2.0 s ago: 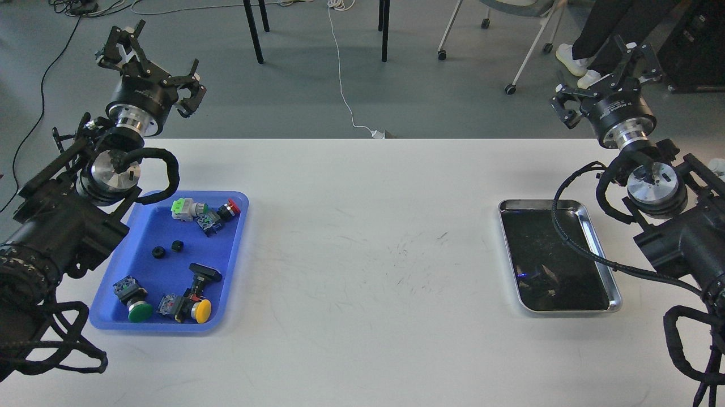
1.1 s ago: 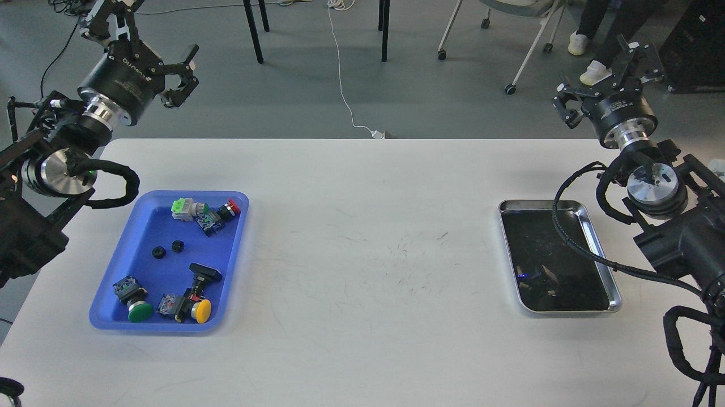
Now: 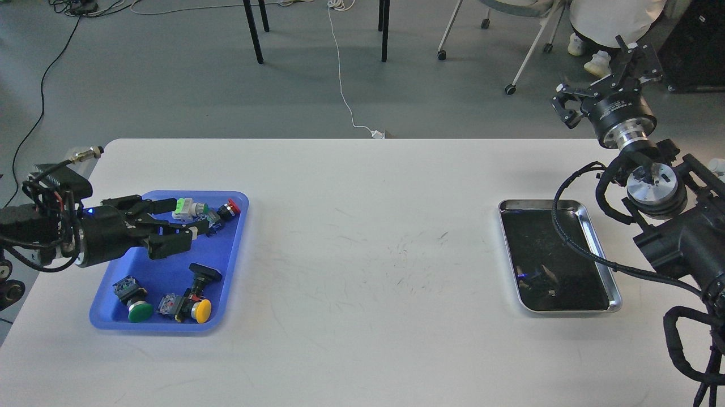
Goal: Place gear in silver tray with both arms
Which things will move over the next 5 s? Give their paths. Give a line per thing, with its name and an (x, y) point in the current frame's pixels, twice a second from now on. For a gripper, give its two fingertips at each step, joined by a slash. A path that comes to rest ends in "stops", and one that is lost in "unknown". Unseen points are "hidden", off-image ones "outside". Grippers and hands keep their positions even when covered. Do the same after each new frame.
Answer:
small black gear: hidden (177, 245) (177, 245) (180, 245) (221, 176) (309, 154) hidden hidden hidden hidden (402, 259)
robot's left gripper: (210, 216)/(182, 201) (192, 241)/(169, 227) (193, 249)/(176, 239) (188, 246)/(184, 244) (210, 178)/(206, 175) (366, 195)/(364, 190) (453, 253)/(451, 247) (412, 238)/(409, 232) (408, 265)/(405, 256) (437, 259)/(421, 224) (392, 114)/(363, 118)
robot's right gripper: (618, 38)/(564, 69) (618, 38)/(563, 69) (619, 35)/(564, 67) (617, 36)/(563, 67) (624, 7)/(565, 42) (647, 2)/(586, 39) outside/(587, 34) outside/(584, 36) outside/(582, 37) outside/(581, 37) outside/(574, 13)

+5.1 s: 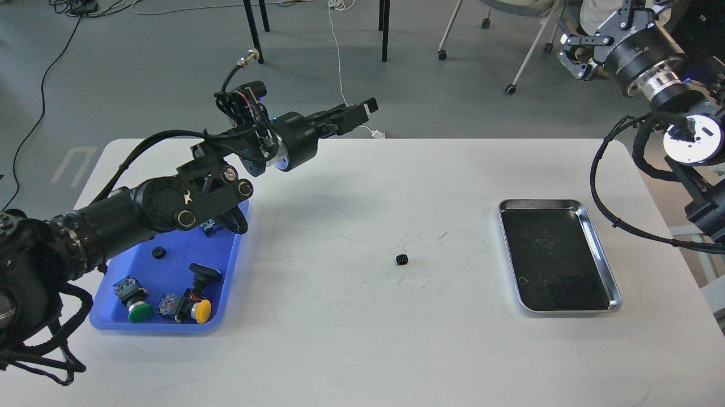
robot's left gripper: (368, 94)/(340, 105) (201, 12)/(232, 60) (142, 22)/(191, 62) (139, 20)/(189, 60) (135, 24)/(185, 63) (135, 25)/(185, 65) (135, 25)/(185, 65) stops
robot's right gripper: outside/(557, 15) (430, 1)/(443, 47) (348, 187)/(379, 165) (382, 259)/(394, 221) (404, 259)/(414, 226) (395, 273)/(403, 248) (400, 263)/(400, 261) (387, 226)/(387, 224) (508, 210)/(509, 208) (541, 246)/(544, 237) (547, 259)/(555, 234)

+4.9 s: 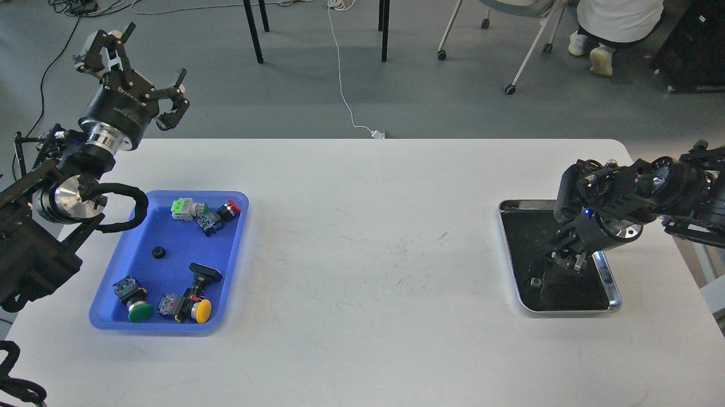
small black gear: (159, 252) (159, 252) (159, 252) (159, 252) hidden hidden hidden (306, 176) (350, 192) hidden hidden
robot's left gripper: (130, 26)/(179, 66) (122, 14)/(171, 59) (231, 81)/(232, 121) (239, 198)/(208, 199) (185, 235)/(157, 220) (178, 249)/(156, 238) (176, 257)/(166, 252) (234, 189)/(225, 184) (382, 209)/(374, 201) (434, 270)/(427, 258) (432, 285)/(422, 269)
robot's right gripper: (552, 262)/(558, 239) (481, 155)/(508, 135) (484, 26)/(499, 57) (572, 4)/(536, 51) (594, 43)/(547, 81) (571, 40)/(525, 78) (573, 35)/(527, 75) (587, 22)/(538, 63) (600, 10)/(547, 53) stops

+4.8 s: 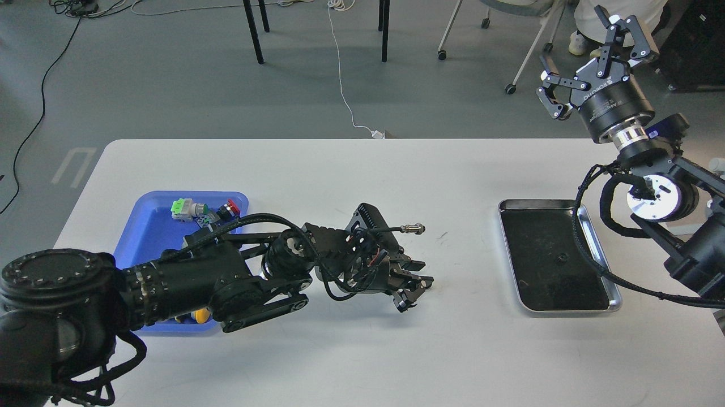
robot's left gripper: (434, 281)/(426, 268) (429, 238)/(411, 221) (319, 58)/(311, 97) (177, 13)/(215, 60) (128, 9)/(180, 51) (117, 7)/(170, 50) (110, 6)/(165, 48) (110, 6)/(165, 48) (108, 5)/(163, 48) (96, 1)/(153, 44) (104, 5)/(158, 48)
robot's right gripper: (599, 9)/(546, 52) (602, 5)/(549, 49) outside/(521, 40) (371, 114)/(402, 121) (370, 257)/(390, 221) (419, 281)/(429, 248) (425, 295)/(432, 271) (422, 290)/(427, 274) (417, 277)/(418, 272) (483, 227)/(485, 221) (560, 265)/(564, 257)

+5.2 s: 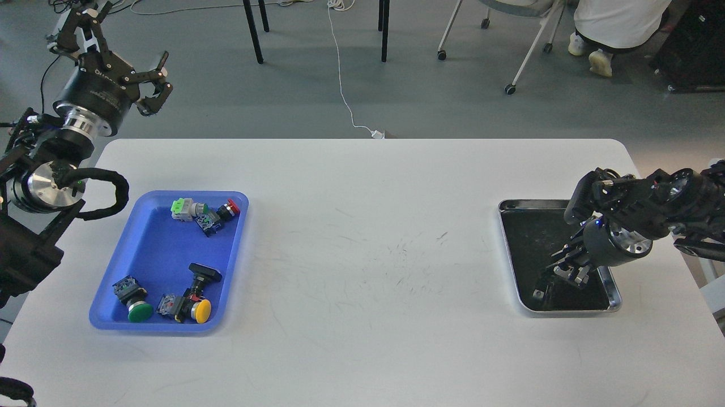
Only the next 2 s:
robot's left gripper: (107, 5)/(161, 48) outside/(162, 44) (133, 9)/(185, 51) (165, 35)/(215, 71) (168, 58)/(218, 88)
robot's right gripper: (554, 275)/(561, 260) (507, 219)/(532, 188) (479, 31)/(504, 48) outside/(549, 35) outside/(580, 29)

